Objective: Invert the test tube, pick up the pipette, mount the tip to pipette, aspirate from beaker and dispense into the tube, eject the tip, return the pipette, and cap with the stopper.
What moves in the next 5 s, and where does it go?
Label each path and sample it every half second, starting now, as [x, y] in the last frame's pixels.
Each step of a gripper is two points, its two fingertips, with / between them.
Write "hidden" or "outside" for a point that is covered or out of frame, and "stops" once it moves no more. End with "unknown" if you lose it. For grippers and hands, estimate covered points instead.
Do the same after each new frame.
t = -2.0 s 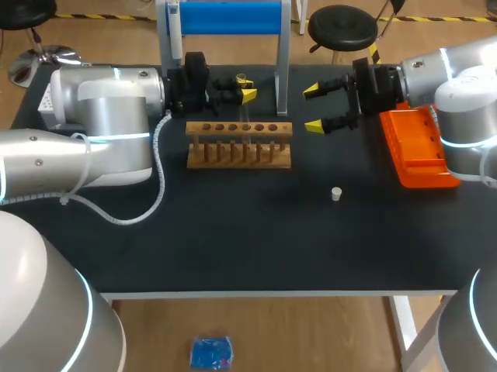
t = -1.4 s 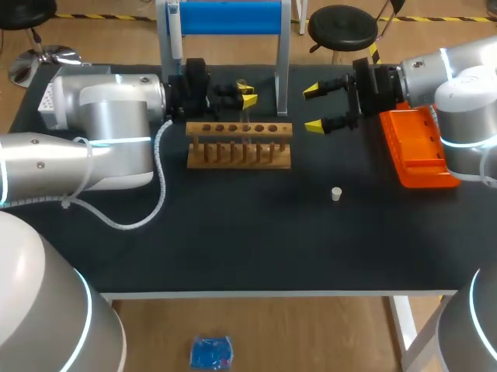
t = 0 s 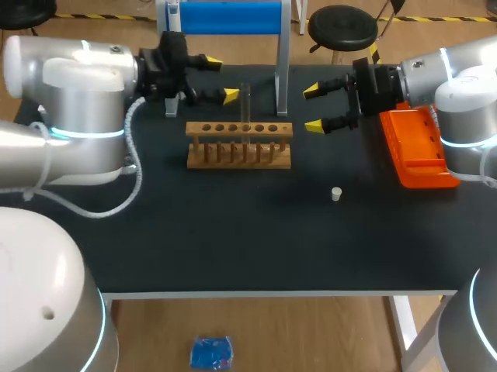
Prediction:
robot's left gripper: [224, 66]/[238, 90] [200, 69]/[216, 94] [198, 69]/[215, 94] [128, 61]/[150, 83] [66, 78]/[92, 93] [51, 84]/[79, 96] [52, 84]/[80, 97] [54, 90]/[84, 99] [48, 91]/[80, 97] [55, 86]/[87, 90] [67, 88]/[91, 90]

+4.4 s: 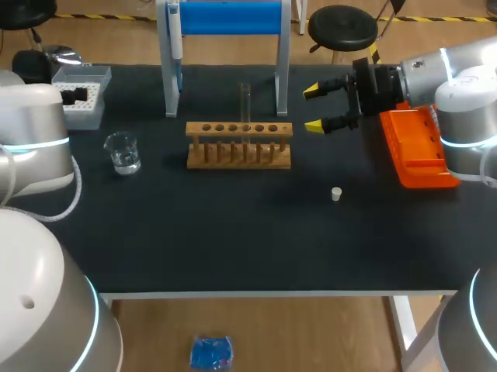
robot's left gripper: [53, 87]/[85, 91] [64, 86]/[91, 89] [68, 87]/[85, 88] [66, 86]/[82, 86] [68, 85]/[82, 85] [68, 86]/[81, 86] [69, 87]/[81, 88] [70, 88]/[81, 88] [71, 87]/[81, 88] [73, 88]/[81, 89] [75, 89]/[78, 89]

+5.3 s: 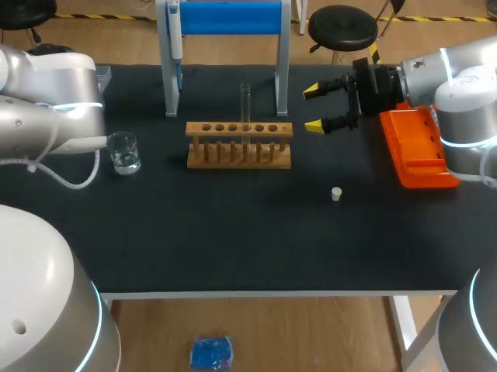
translucent blue pipette tip: hidden hidden hidden hidden hidden hidden hidden [91, 61] [90, 61] [107, 61] [132, 69]
robot's left gripper: [75, 89]/[77, 89] [74, 88]/[77, 88] [74, 84]/[76, 85] [73, 81]/[75, 81] [72, 75]/[75, 75] [70, 69]/[73, 69] [85, 54]/[88, 55] [93, 51]/[95, 53] [90, 50]/[92, 52] [107, 49]/[109, 51] [135, 57]/[136, 59]

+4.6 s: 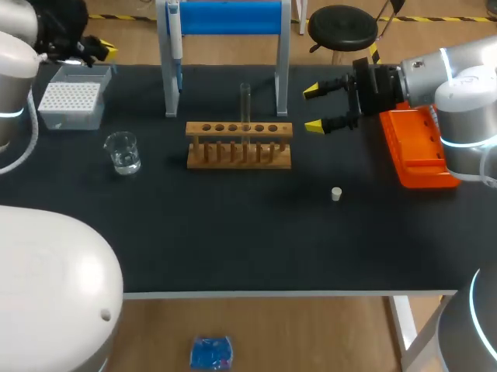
translucent blue pipette tip: [113, 60] [137, 71] [164, 88] [164, 88] [172, 89] [191, 90] [210, 92] [227, 96] [236, 99] [238, 101] [240, 104]
robot's left gripper: [113, 49]/[114, 51] [139, 59]/[140, 61] [166, 75]/[167, 77] [168, 76]/[169, 78] [168, 76]/[169, 79] [195, 77]/[196, 79] [213, 76]/[214, 78] [234, 83]/[234, 86] [245, 88]/[245, 91] [247, 93]/[248, 95] [247, 92]/[248, 95]

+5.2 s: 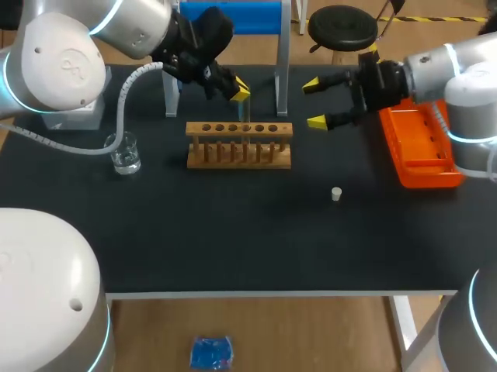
translucent blue pipette tip: [241, 105] [241, 105] [241, 105] [241, 105] [241, 105] [241, 105] [241, 105] [241, 105] [266, 104] [302, 107] [334, 115]
robot's left gripper: [247, 92]/[248, 95] [247, 92]/[248, 95] [247, 92]/[248, 95] [247, 92]/[248, 95] [247, 93]/[248, 95] [247, 93]/[248, 95] [247, 93]/[248, 95] [246, 92]/[247, 95] [244, 84]/[250, 104] [242, 79]/[252, 110] [242, 79]/[252, 110]
robot's right gripper: [305, 122]/[301, 93] [319, 121]/[311, 89] [293, 133]/[283, 100] [266, 129]/[257, 98] [250, 124]/[241, 94] [236, 124]/[228, 95] [226, 116]/[223, 102] [225, 110]/[225, 108] [238, 109]/[238, 107] [288, 110]/[288, 108] [328, 122]/[328, 120]

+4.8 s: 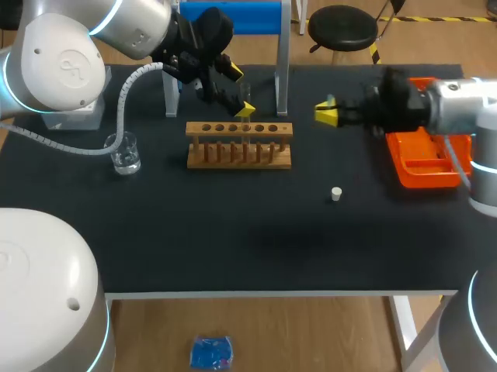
translucent blue pipette tip: [329, 112] [342, 121] [354, 131] [361, 136] stops
robot's left gripper: [242, 79]/[252, 110] [242, 79]/[252, 110] [242, 79]/[252, 110] [242, 79]/[252, 110] [205, 68]/[223, 94] [155, 60]/[184, 76] [145, 42]/[180, 52] [150, 32]/[189, 39] [153, 27]/[192, 32] [158, 27]/[196, 30] [159, 19]/[197, 21]
robot's right gripper: [314, 114]/[314, 112] [340, 132]/[339, 130] [345, 141]/[344, 139] stops

